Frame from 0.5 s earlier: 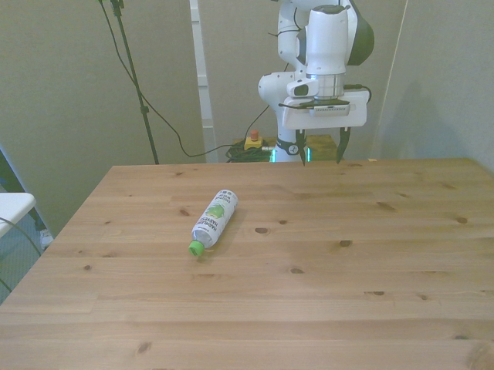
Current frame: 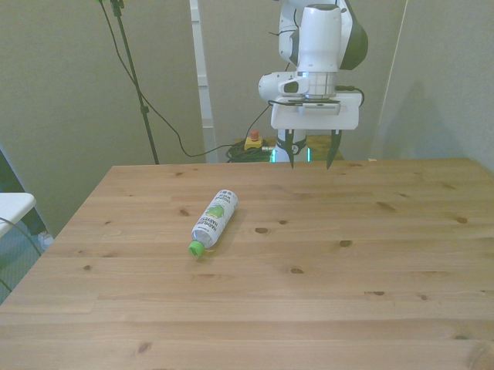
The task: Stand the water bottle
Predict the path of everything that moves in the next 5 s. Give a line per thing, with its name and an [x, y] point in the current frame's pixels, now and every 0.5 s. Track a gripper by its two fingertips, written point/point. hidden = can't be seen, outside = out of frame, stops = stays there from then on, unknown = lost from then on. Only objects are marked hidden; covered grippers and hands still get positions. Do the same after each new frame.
white-labelled bottle with green cap: [215, 220] [215, 220] [215, 220] [215, 220] [215, 220] [216, 221] [220, 222] [222, 221] [242, 214] [283, 197] [301, 198]
robot gripper: [293, 169]/[327, 169] [248, 189]/[285, 193] [204, 209]/[242, 216] [185, 226]/[222, 235] [182, 241]/[217, 250] [186, 249]/[216, 257] [195, 254]/[213, 258] [199, 255]/[215, 260] [218, 231]/[235, 234] [269, 187]/[291, 189] [294, 177]/[318, 183]

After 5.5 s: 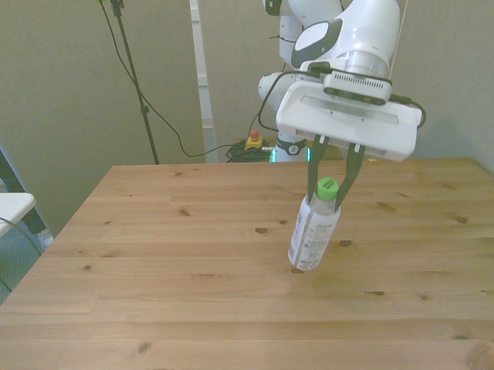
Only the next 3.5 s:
white-labelled bottle with green cap: [314, 228] [327, 255] [345, 271] [358, 291] [350, 293] [346, 292] stops
robot gripper: [309, 205]/[335, 213] [324, 229]/[352, 238] [342, 244]/[371, 251] [354, 264]/[384, 270] [343, 266]/[373, 272] [335, 265]/[367, 271] [326, 232]/[377, 240] [320, 213]/[382, 220]

